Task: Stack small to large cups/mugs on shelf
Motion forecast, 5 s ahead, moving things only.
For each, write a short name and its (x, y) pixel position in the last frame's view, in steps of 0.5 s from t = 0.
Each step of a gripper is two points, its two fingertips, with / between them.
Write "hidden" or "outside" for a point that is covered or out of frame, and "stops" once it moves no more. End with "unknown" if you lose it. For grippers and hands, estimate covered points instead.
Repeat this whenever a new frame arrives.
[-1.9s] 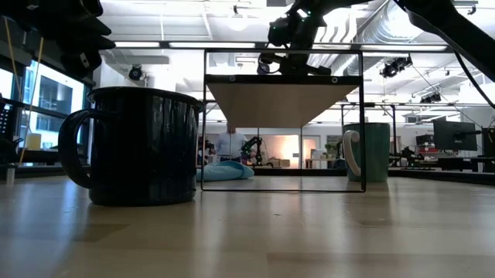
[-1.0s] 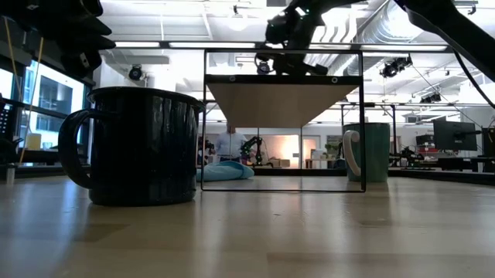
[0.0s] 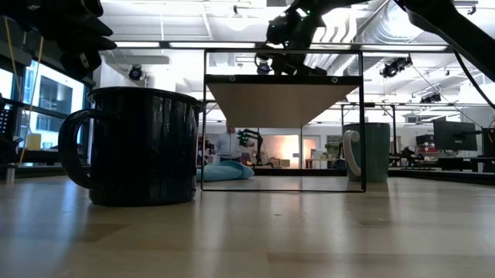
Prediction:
robot's right gripper: (276, 91)/(285, 95) (276, 92)/(284, 96) (277, 92)/(284, 96) (279, 94)/(281, 95) (281, 95)/(283, 95) (281, 95)/(283, 95) (280, 94)/(283, 95) (279, 93)/(283, 95) (276, 92)/(280, 94) (274, 87)/(280, 90) (280, 76)/(293, 82)

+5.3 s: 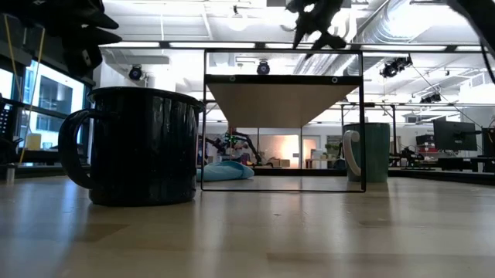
robot's left gripper: (120, 41)/(118, 31) (114, 36)/(112, 25) (112, 33)/(110, 19) (80, 28)/(73, 10) (122, 66)/(115, 58) (166, 48)/(162, 44) (168, 48)/(162, 43) (168, 49)/(162, 44) (161, 60)/(155, 56) (157, 65)/(151, 62) (148, 90)/(140, 87)
robot's right gripper: (294, 49)/(305, 58) outside/(335, 6) outside outside outside outside outside outside outside/(363, 3) (359, 34)/(355, 48) (359, 46)/(358, 58)

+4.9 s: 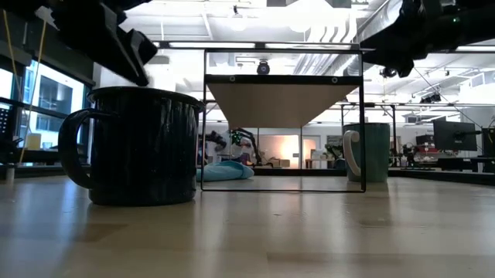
black enamel mug: (138, 146) (138, 146) (138, 146) (138, 146) (138, 146) (136, 147) (118, 146) (82, 144) stops
robot's left gripper: (145, 87)/(137, 83) (158, 91)/(151, 88) (162, 98)/(156, 95) (158, 110)/(152, 107) (159, 121)/(153, 118) (160, 124)/(155, 121) (150, 129)/(144, 126) (137, 129)/(131, 128) (137, 134)/(127, 129) (124, 120)/(119, 111) (93, 119)/(94, 112)
robot's right gripper: (359, 47)/(357, 59) (361, 47)/(360, 60) (361, 49)/(360, 62) (362, 50)/(361, 62) (362, 50)/(361, 63) (362, 51)/(362, 64) stops

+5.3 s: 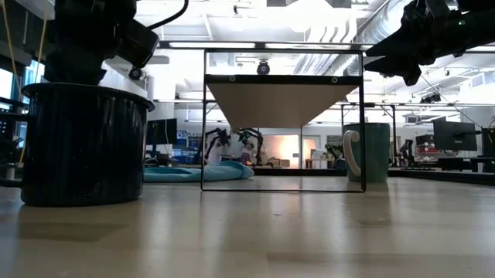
black enamel mug: (79, 144) (79, 144) (79, 144) (80, 144) (85, 144) (78, 144) (77, 144) (87, 144) (97, 124) (119, 86) (148, 44)
robot's left gripper: (79, 116)/(83, 107) (72, 109)/(80, 99) (57, 108)/(66, 99) (37, 104)/(52, 95) (39, 122)/(58, 113) (36, 133)/(54, 124) (31, 138)/(32, 136) (67, 140)/(67, 140) (91, 119)/(91, 119) (107, 88)/(107, 88) (136, 50)/(136, 50)
robot's right gripper: (364, 57)/(363, 69) (366, 60)/(364, 72) (366, 60)/(364, 72) (366, 60)/(364, 71) (367, 58)/(364, 70) (368, 57)/(365, 69) (366, 50)/(363, 64) (365, 45)/(362, 60) stops

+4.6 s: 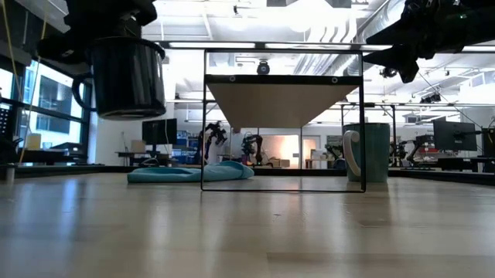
black enamel mug: (124, 79) (155, 36) (193, 16) (212, 26) (232, 36) (252, 46) (256, 53) (259, 60) (262, 67) (262, 70) (262, 72)
robot's left gripper: (111, 85)/(111, 85) (141, 42)/(141, 42) (181, 23)/(181, 23) (210, 28)/(210, 28) (223, 45)/(223, 45) (236, 52)/(236, 52) (240, 54)/(240, 54) (247, 65)/(247, 65) (247, 73)/(247, 73) stops
robot's right gripper: (364, 45)/(362, 60) (364, 45)/(362, 60) (364, 45)/(362, 60) (365, 46)/(362, 62) (366, 54)/(364, 69) (368, 57)/(366, 72) (368, 56)/(366, 71) (370, 59)/(367, 74) (372, 64)/(370, 79) stops

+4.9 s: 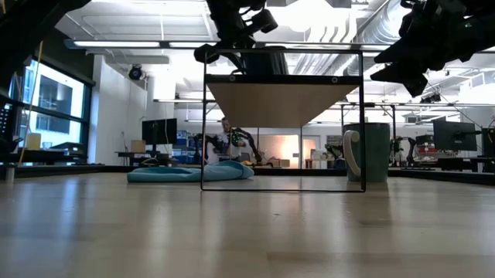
robot's right gripper: (373, 64)/(370, 79) (374, 63)/(371, 78) (374, 63)/(371, 78) (374, 63)/(371, 78) (377, 66)/(373, 81) (381, 67)/(376, 83) stops

